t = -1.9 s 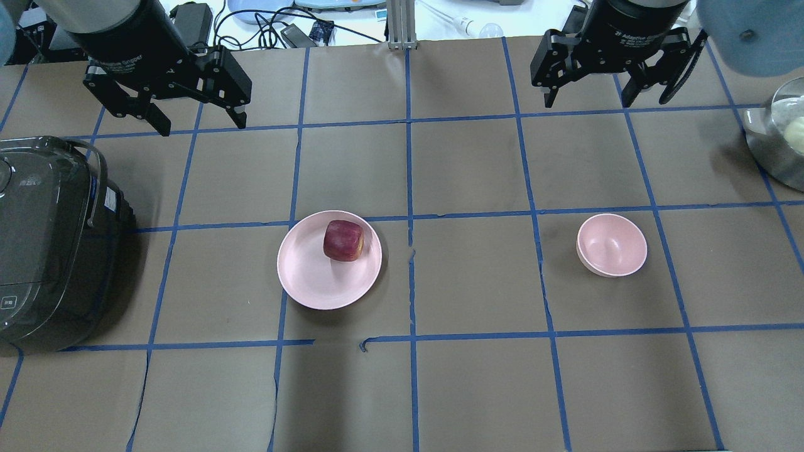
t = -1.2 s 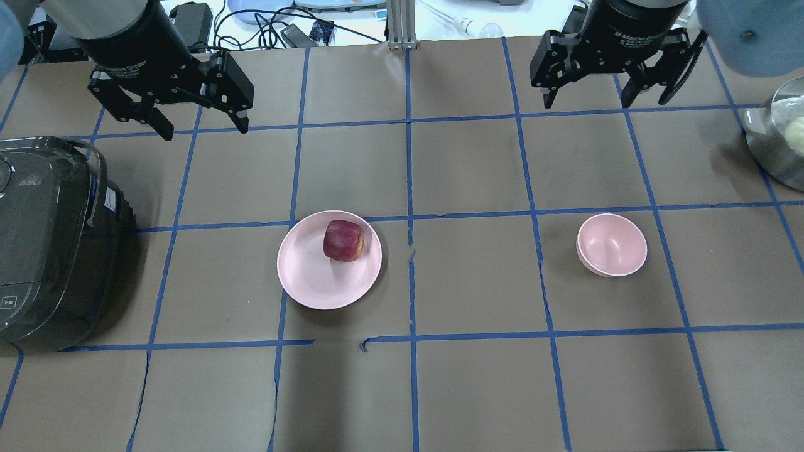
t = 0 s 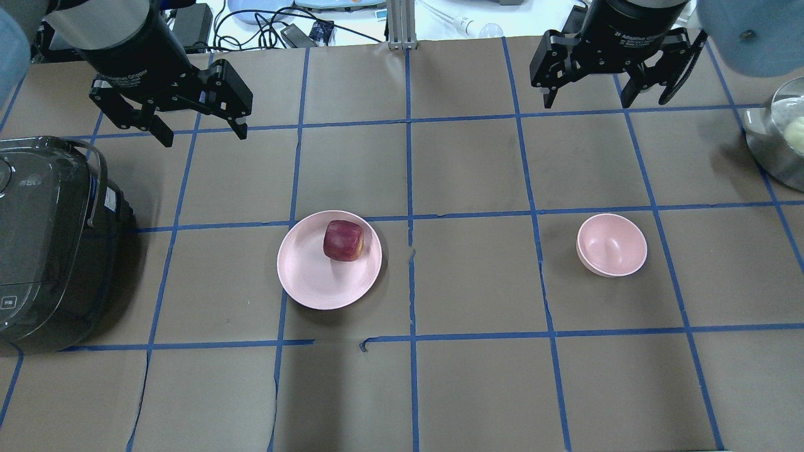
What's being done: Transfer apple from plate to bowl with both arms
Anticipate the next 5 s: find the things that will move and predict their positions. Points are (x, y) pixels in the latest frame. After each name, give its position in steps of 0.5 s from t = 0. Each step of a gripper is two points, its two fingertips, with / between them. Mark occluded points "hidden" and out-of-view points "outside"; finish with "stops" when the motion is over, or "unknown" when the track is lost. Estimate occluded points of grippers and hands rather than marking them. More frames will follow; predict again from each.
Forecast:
robot's left gripper: (175, 142)/(243, 134) (184, 146)/(250, 140) (215, 158)/(276, 154) (255, 179)/(311, 173) (282, 206)/(332, 202) (301, 211)/(349, 209) (309, 216)/(356, 215) (311, 227)/(357, 227) (317, 232)/(361, 231) (322, 234)/(364, 233) (328, 243)/(366, 243)

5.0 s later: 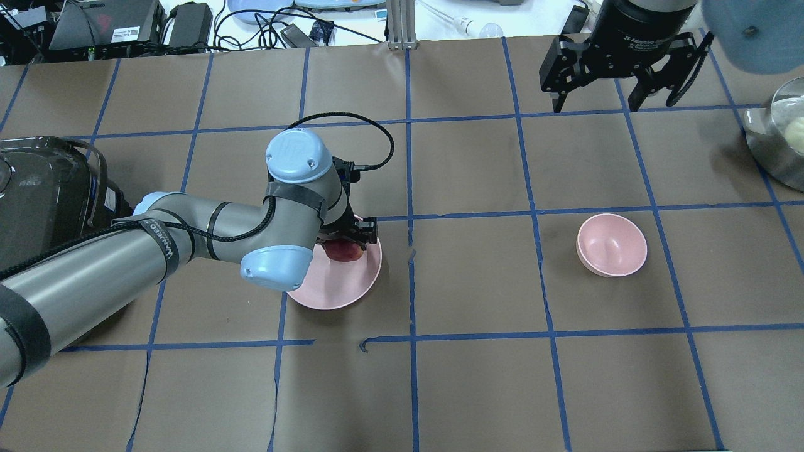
red apple: (343, 240) (343, 236) (341, 227) (340, 224) (339, 219) (340, 214) (345, 212) (364, 213) (414, 220) (463, 227) (486, 239)
small pink bowl: (612, 245) (612, 245) (612, 245) (607, 246) (596, 239) (561, 228) (513, 239) (481, 246) stops
robot's left gripper: (328, 243)/(366, 243) (331, 238)/(365, 239) (330, 227)/(364, 228) (326, 224)/(361, 225) (326, 219)/(361, 220) (325, 214)/(360, 216) (327, 211)/(362, 212) (347, 210)/(382, 208) (405, 212)/(442, 203) (460, 227)/(496, 213) (474, 244)/(508, 231)
robot's right gripper: (561, 106)/(631, 107) (627, 158)/(686, 156) (629, 219)/(677, 219) (624, 245)/(645, 244) (635, 239)/(637, 239) (578, 223)/(580, 224) (514, 241)/(516, 241) (502, 220)/(531, 221) (530, 153)/(583, 155) (562, 105)/(631, 106) (567, 102)/(637, 102)

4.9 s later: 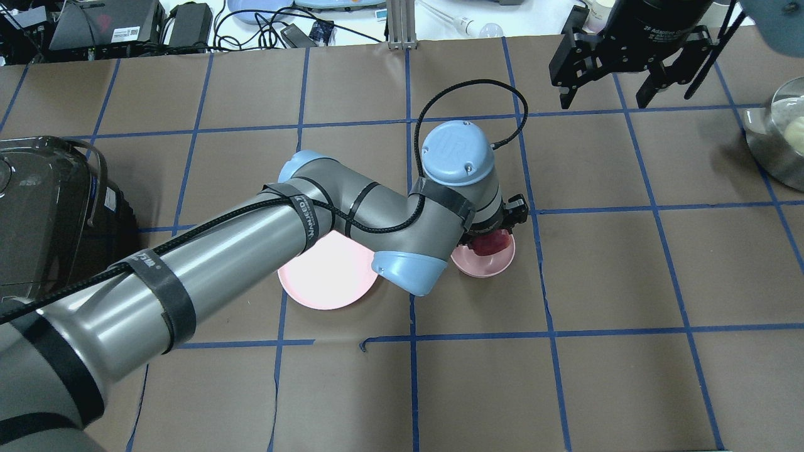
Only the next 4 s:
robot's left gripper: (473, 240)/(507, 227) (466, 247)/(502, 235) (449, 232)/(495, 219) (393, 194)/(442, 184) (313, 161)/(368, 157) (245, 128)/(306, 122) (202, 113)/(269, 105) (192, 111)/(259, 107) (192, 112)/(259, 108)

